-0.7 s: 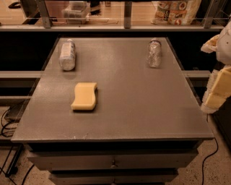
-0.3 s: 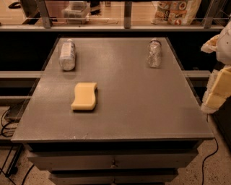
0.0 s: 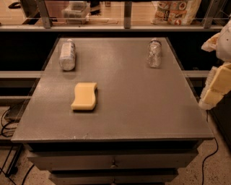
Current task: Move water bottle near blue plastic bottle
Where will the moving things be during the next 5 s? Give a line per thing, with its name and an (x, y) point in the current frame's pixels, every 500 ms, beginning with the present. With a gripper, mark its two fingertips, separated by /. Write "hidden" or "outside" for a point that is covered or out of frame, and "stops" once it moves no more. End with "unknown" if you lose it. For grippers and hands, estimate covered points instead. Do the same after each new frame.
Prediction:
clear water bottle: (154, 53) (154, 53) (154, 53) (154, 53) (154, 53) (154, 53) (154, 53) (154, 53) (154, 53) (146, 47) (138, 38)
robot gripper: (204, 106)/(203, 47) (196, 91)/(205, 38) (188, 79)/(204, 31) (183, 73)/(201, 27) (169, 69)/(191, 32) (152, 65)/(177, 39) (144, 62)/(167, 42) (140, 59)/(159, 43) (135, 57)/(151, 43) (138, 53)/(144, 46) (135, 45)/(139, 37)

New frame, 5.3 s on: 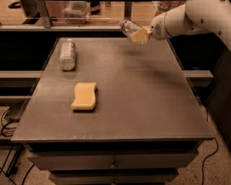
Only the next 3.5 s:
clear water bottle: (134, 31) (122, 25) (110, 25) (99, 29) (93, 35) (86, 40) (84, 45) (86, 49)
robot gripper: (132, 39)/(136, 31) (124, 33)/(129, 25) (113, 34)/(118, 25) (102, 38)/(107, 29) (93, 42)/(99, 34) (85, 47)/(90, 39) (79, 49)/(88, 40) (75, 49)/(89, 39)

